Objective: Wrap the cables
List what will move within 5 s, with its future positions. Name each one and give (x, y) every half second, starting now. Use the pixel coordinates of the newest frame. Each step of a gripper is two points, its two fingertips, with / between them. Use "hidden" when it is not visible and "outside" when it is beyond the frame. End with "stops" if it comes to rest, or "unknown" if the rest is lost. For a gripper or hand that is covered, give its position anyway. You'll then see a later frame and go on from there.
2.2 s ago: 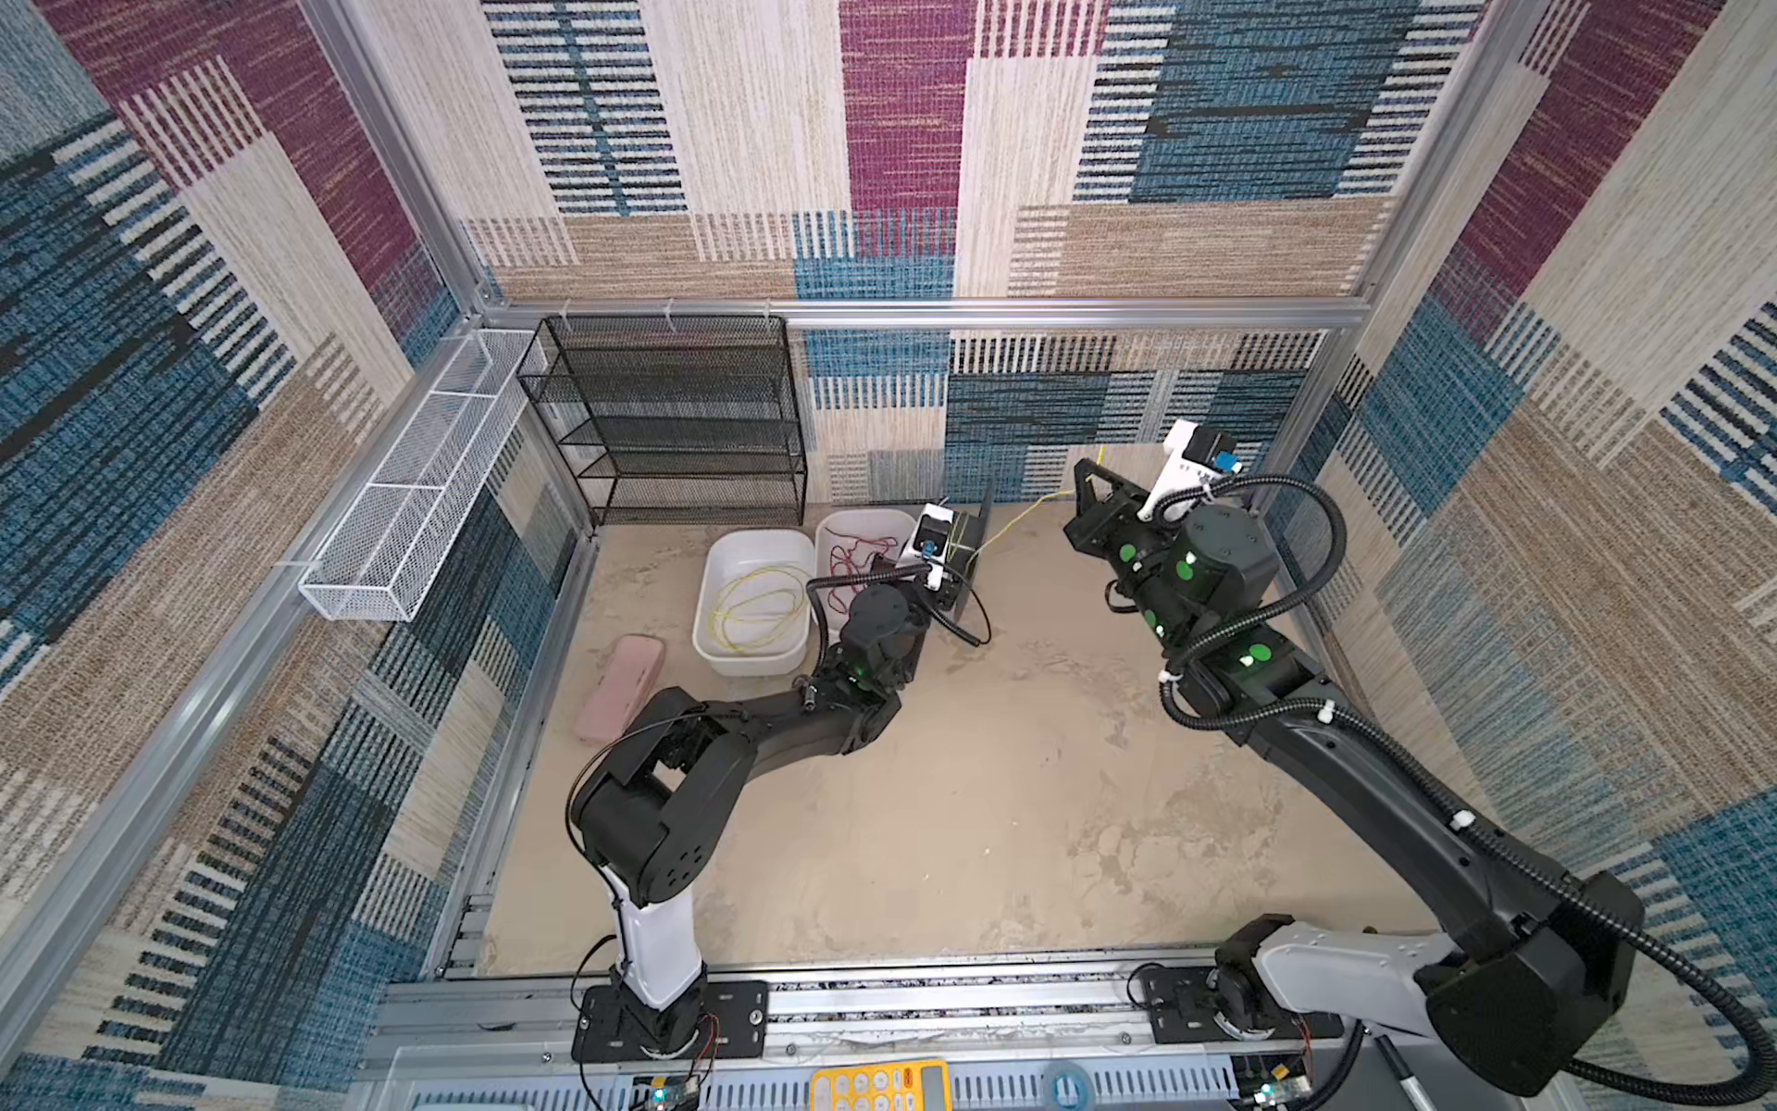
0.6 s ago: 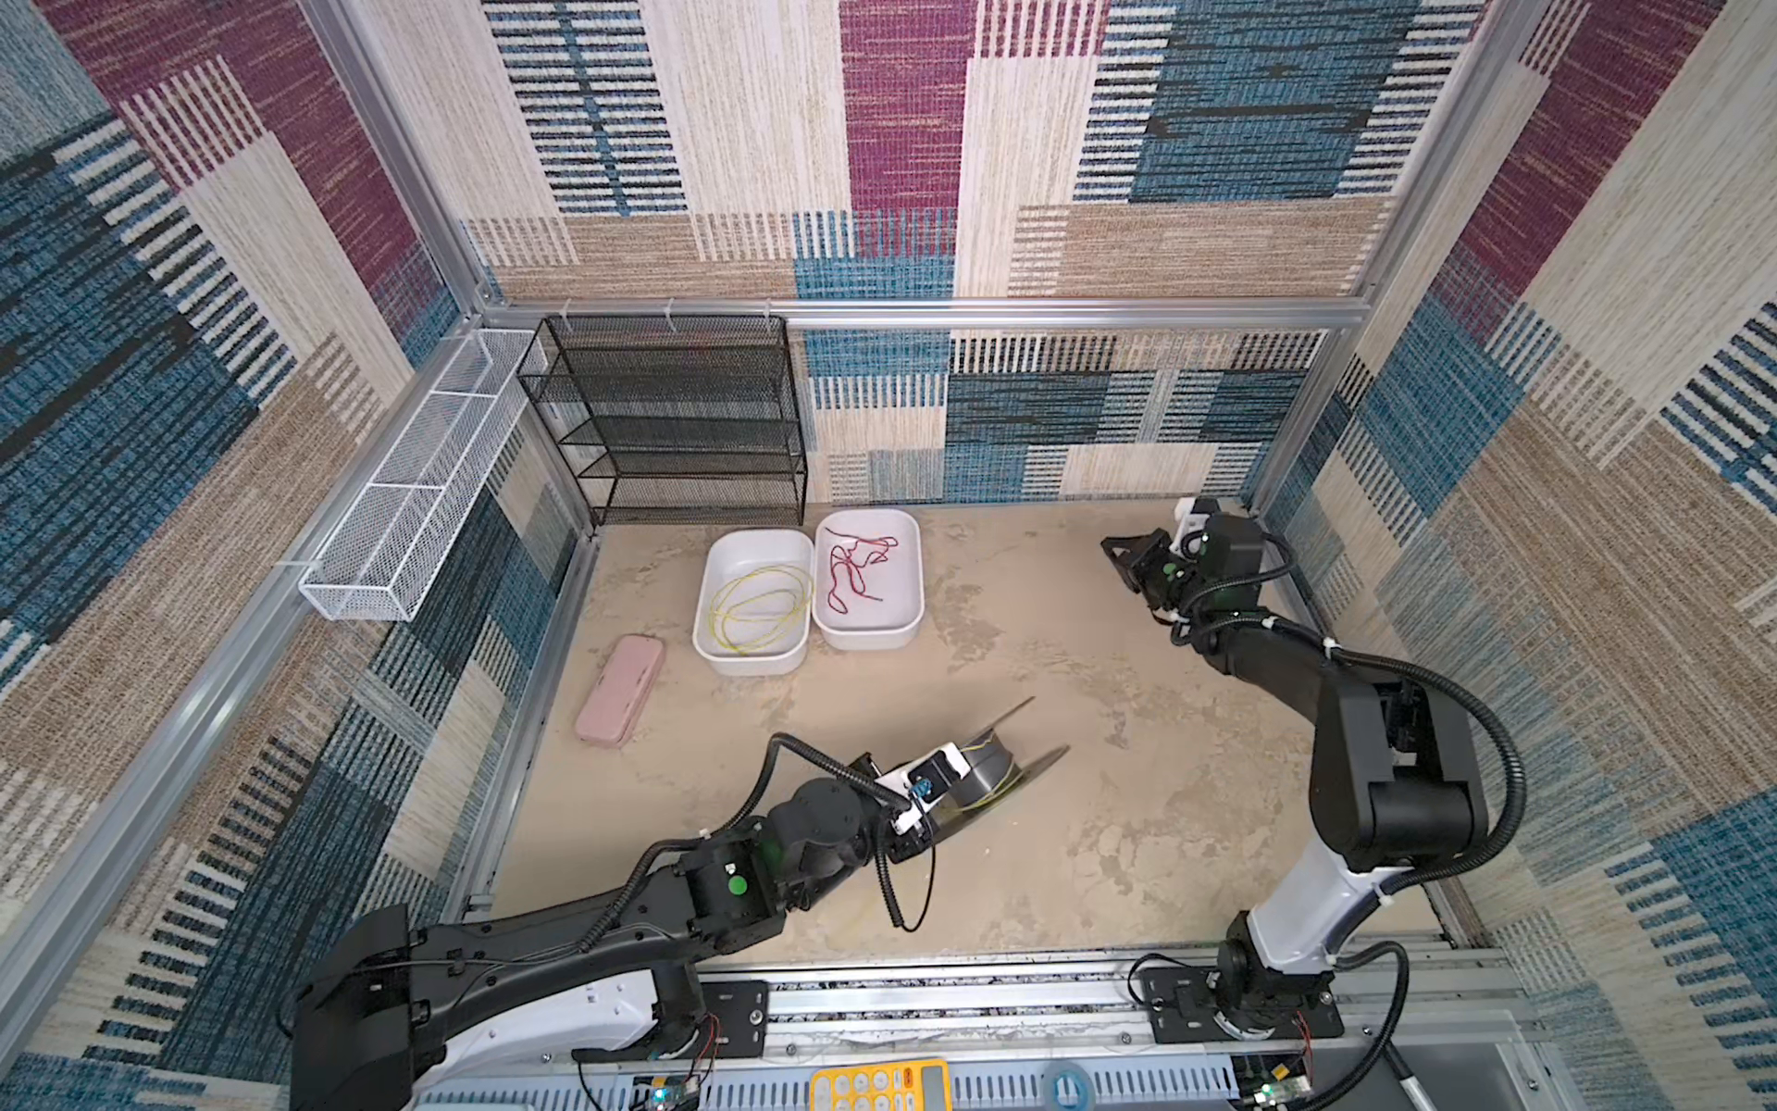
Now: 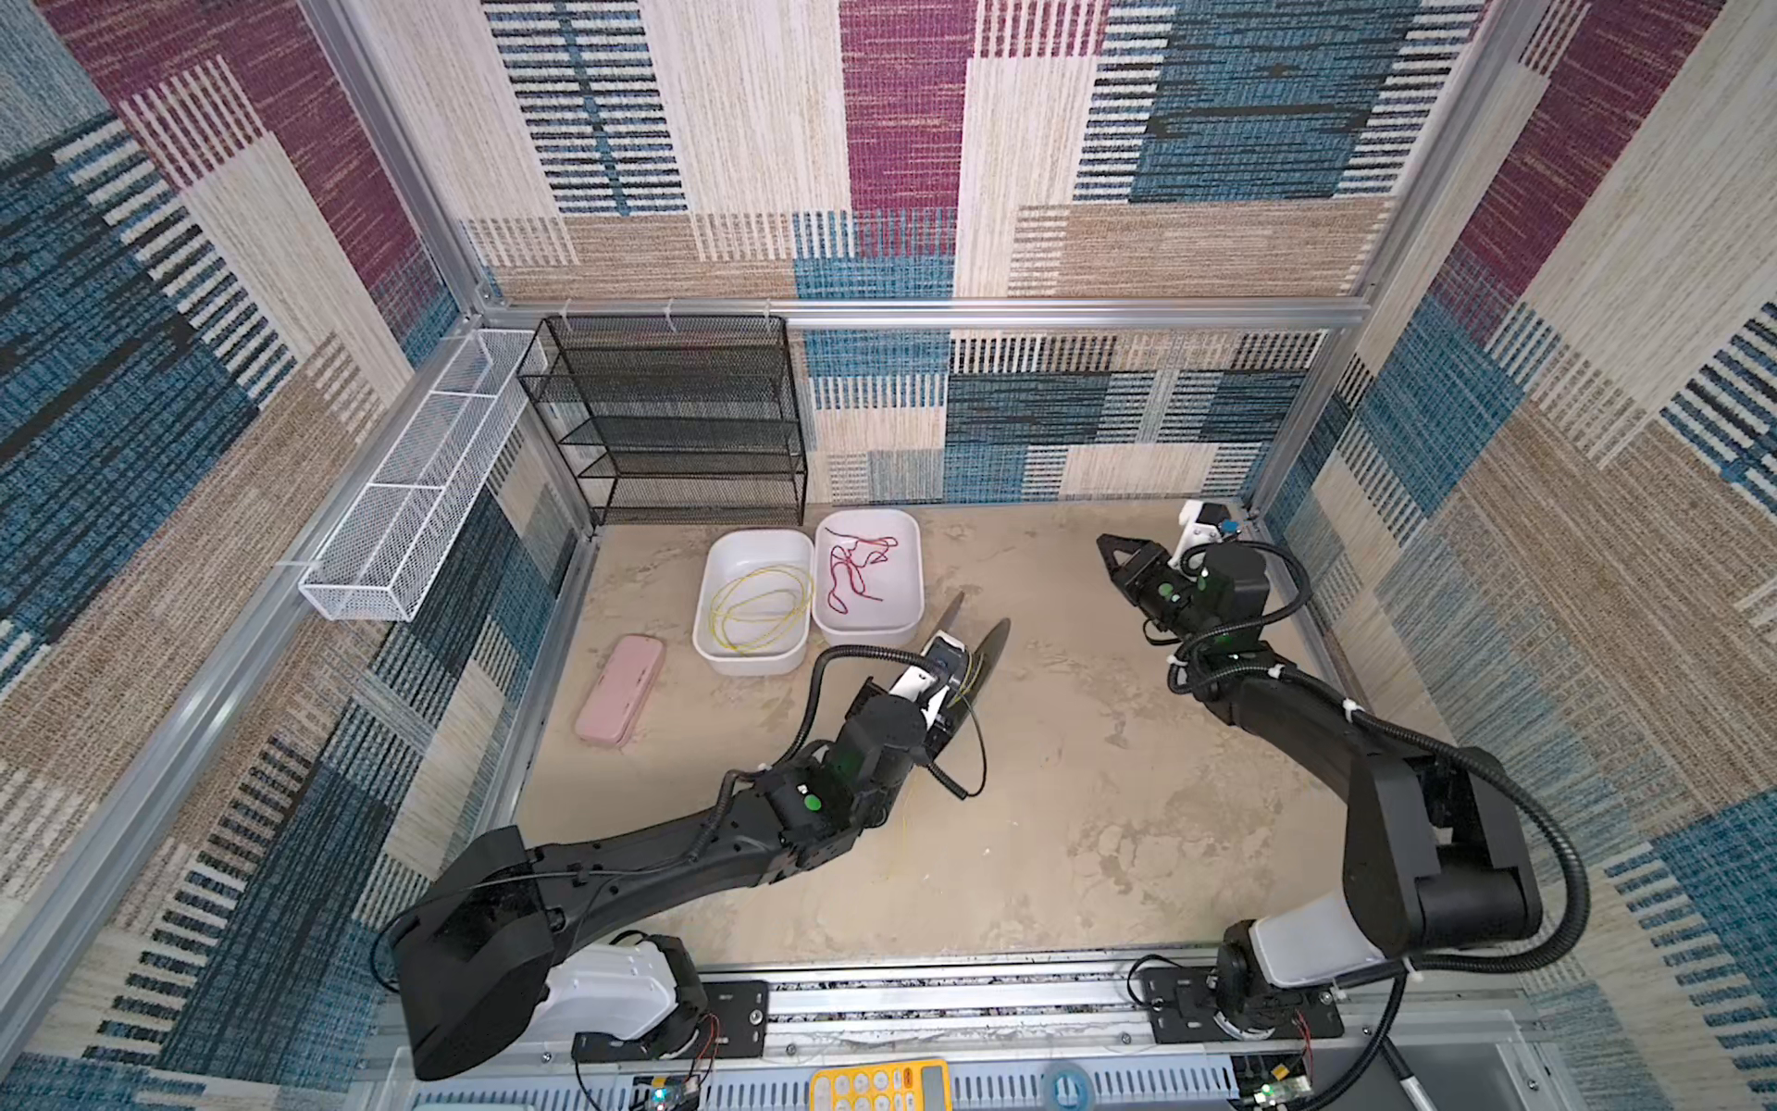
dark grey spool: (958, 661) (941, 625) (931, 620) (933, 617) (932, 611) (930, 588) (944, 586) (968, 576) (981, 570) (967, 580) (923, 631)
yellow cable: (963, 667) (945, 631) (937, 626) (938, 626) (938, 628) (941, 626) (955, 617) (974, 604) (985, 595) (977, 597) (946, 642)
robot's left gripper: (925, 666)/(929, 668) (907, 638)/(910, 639) (904, 629)/(908, 629) (901, 628)/(906, 628) (900, 627)/(904, 627) (898, 590)/(902, 590) (915, 584)/(919, 584) (944, 573)/(948, 574) (942, 532)/(945, 533) (951, 571)/(954, 574) (927, 626)/(929, 629)
robot's right gripper: (1098, 539)/(1104, 546) (995, 736)/(1016, 736) (943, 820)/(964, 818) (953, 792)/(969, 792) (963, 796)/(964, 796) (974, 783)/(976, 783) (994, 742)/(995, 742) (1011, 748)/(1012, 748) (1029, 741)/(1031, 741) (1034, 698)/(1035, 697) (1044, 668)/(1046, 667)

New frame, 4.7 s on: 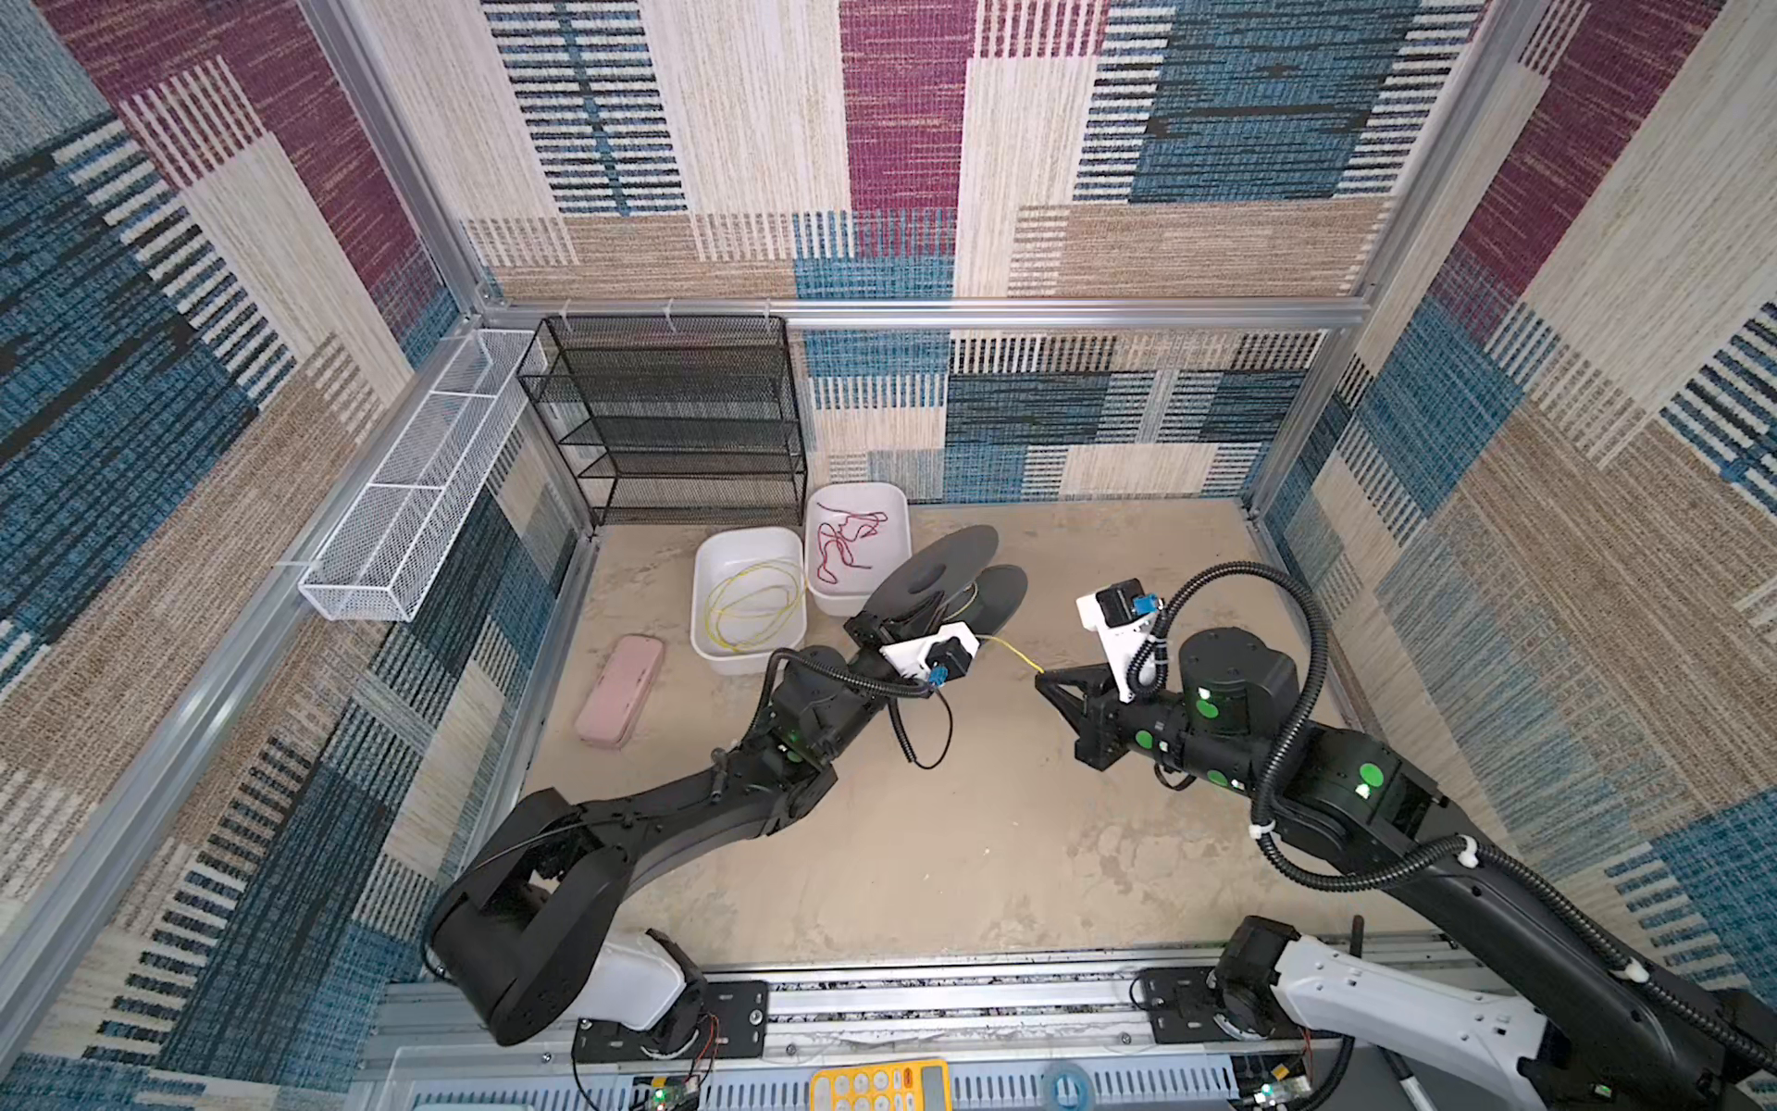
dark grey spool: (947, 594) (908, 655) (899, 673) (888, 675) (898, 640) (897, 591) (915, 569) (923, 561) (929, 560) (938, 555) (947, 553)
yellow cable: (966, 608) (933, 664) (926, 674) (914, 672) (895, 633) (882, 583) (894, 563) (902, 557) (910, 558) (923, 554) (933, 553)
robot's left gripper: (942, 595)/(944, 599) (914, 657)/(916, 661) (885, 683)/(887, 687) (865, 670)/(867, 674) (856, 610)/(860, 613) (841, 542)/(845, 543) (853, 526)/(856, 526) (860, 524)/(863, 524) (848, 537)/(851, 537) (857, 538)/(860, 538) (868, 536)/(871, 536)
robot's right gripper: (1037, 680)/(1039, 679) (1054, 652)/(1056, 651) (1063, 638)/(1066, 637) (1037, 614)/(1039, 614) (1016, 594)/(1018, 593) (992, 611)/(993, 611) (951, 644)/(953, 644) (965, 631)/(966, 631) (957, 638)/(957, 637) (954, 633)/(954, 633) (950, 624)/(951, 624)

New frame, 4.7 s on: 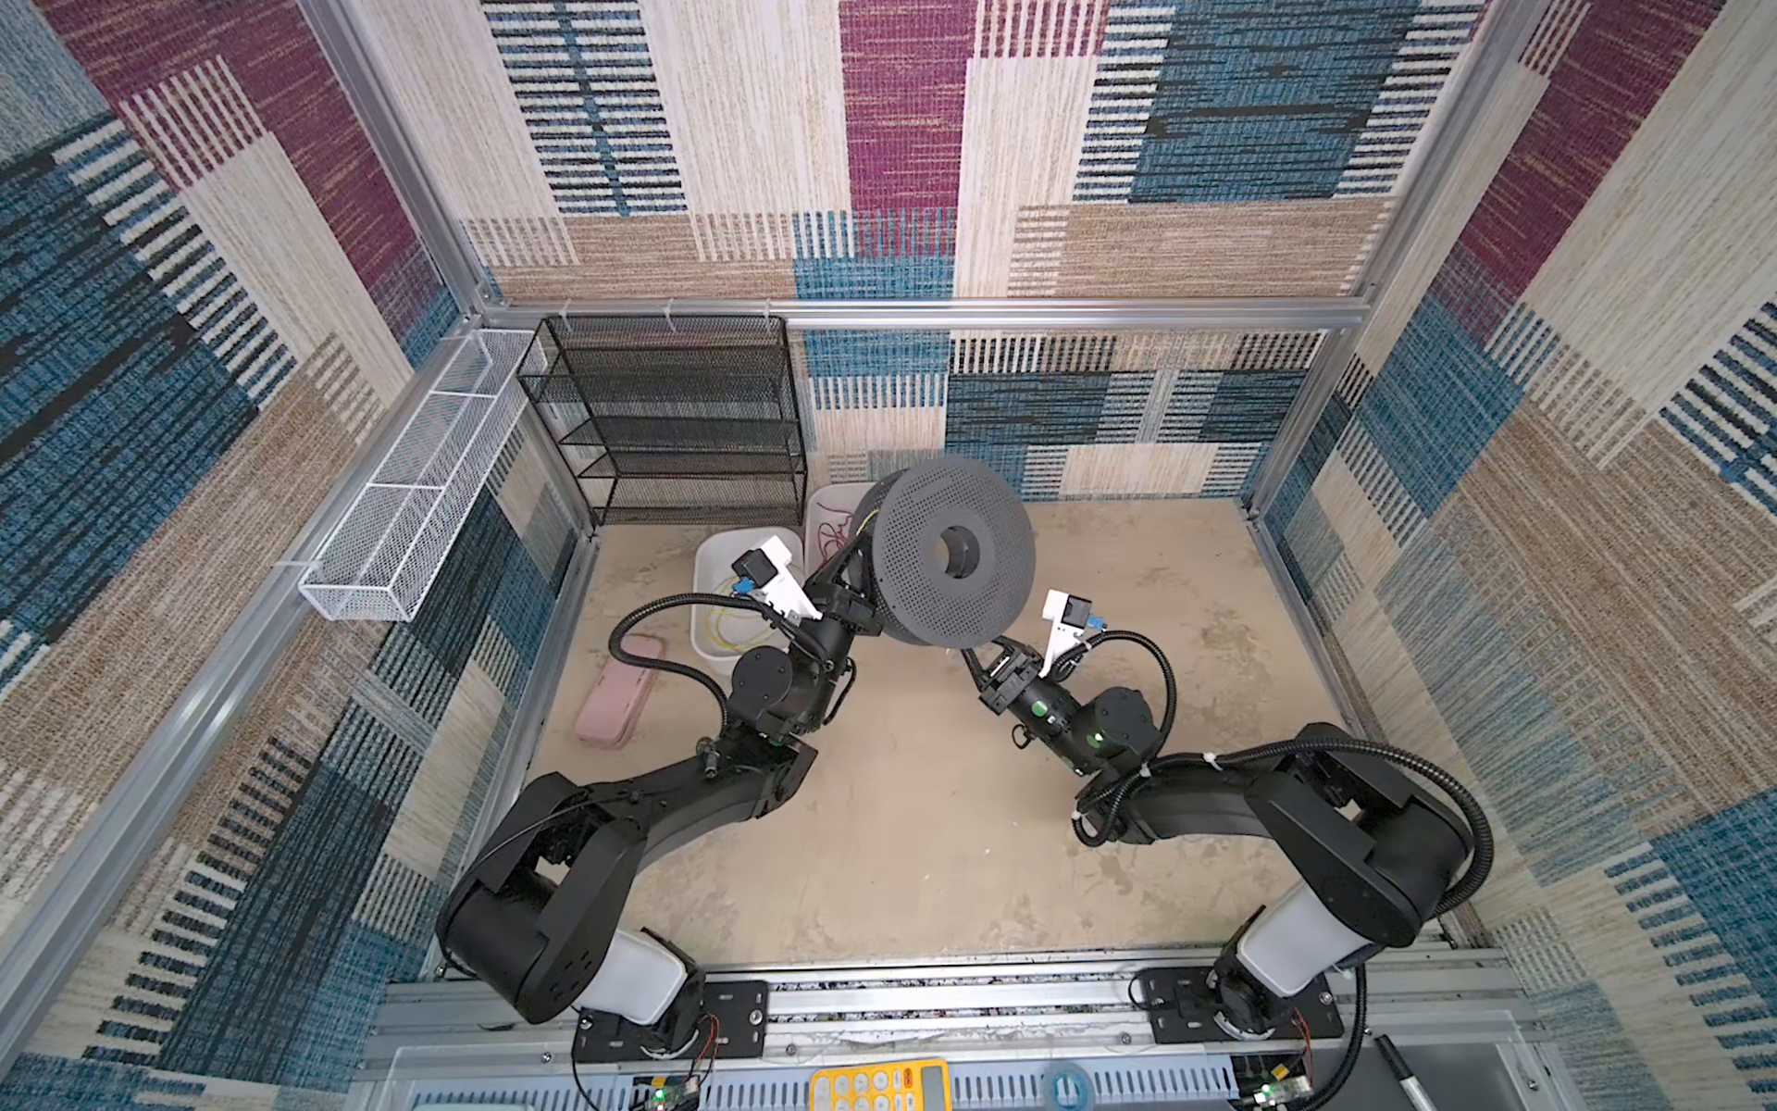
dark grey spool: (941, 553) (951, 553) (960, 553) (968, 553) (975, 554) (983, 555) (986, 553) (966, 558) (947, 564) (964, 629) (982, 695)
yellow cable: (927, 553) (937, 553) (946, 553) (954, 553) (962, 554) (969, 555) (969, 553) (947, 555) (933, 561) (957, 628) (981, 695)
robot's left gripper: (863, 537)/(865, 536) (873, 538)/(875, 538) (886, 539)/(888, 539) (891, 541)/(893, 541) (899, 541)/(901, 541) (902, 542)/(904, 542) (903, 545)/(905, 545) (890, 543)/(893, 542) (900, 536)/(903, 537) (984, 645)/(986, 648) (1031, 729)/(1031, 731)
robot's right gripper: (952, 629)/(952, 628) (951, 623)/(951, 623) (957, 618)/(957, 619) (961, 618)/(961, 618) (972, 621)/(972, 621) (973, 621)/(972, 622) (973, 630)/(972, 631) (997, 666)/(997, 667) (1052, 703)/(1080, 718) (1125, 674)/(1161, 703) (1108, 681)/(1146, 708)

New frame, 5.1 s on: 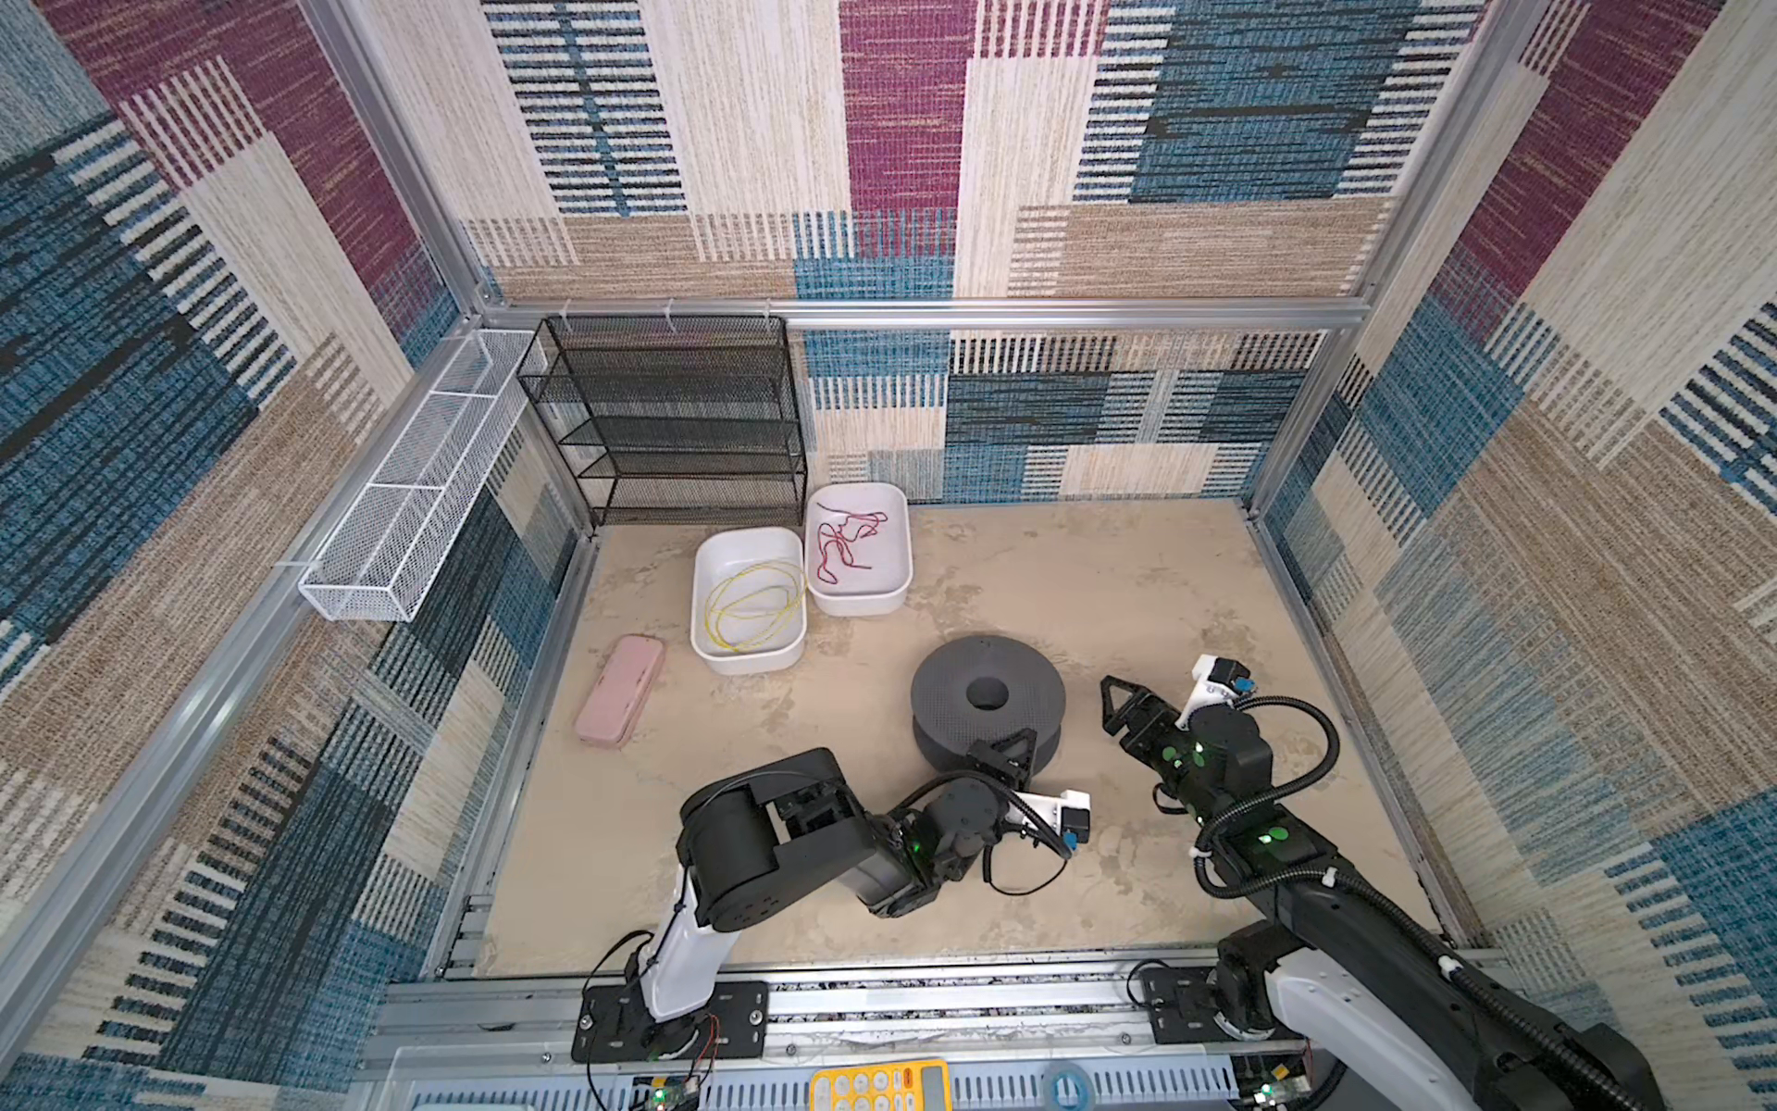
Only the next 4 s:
robot's left gripper: (1032, 734)/(1032, 737) (1026, 728)/(1022, 788) (992, 699)/(1015, 779) (898, 683)/(948, 744) (712, 668)/(789, 686) (646, 706)/(720, 698) (666, 658)/(735, 656) stops
robot's right gripper: (1105, 681)/(1144, 708) (1099, 667)/(1140, 692) (1099, 628)/(1151, 651) (1097, 563)/(1155, 585) (1086, 603)/(1156, 593) (1086, 616)/(1159, 598) (1081, 645)/(1152, 623) (1117, 668)/(1191, 654) (1152, 639)/(1224, 640)

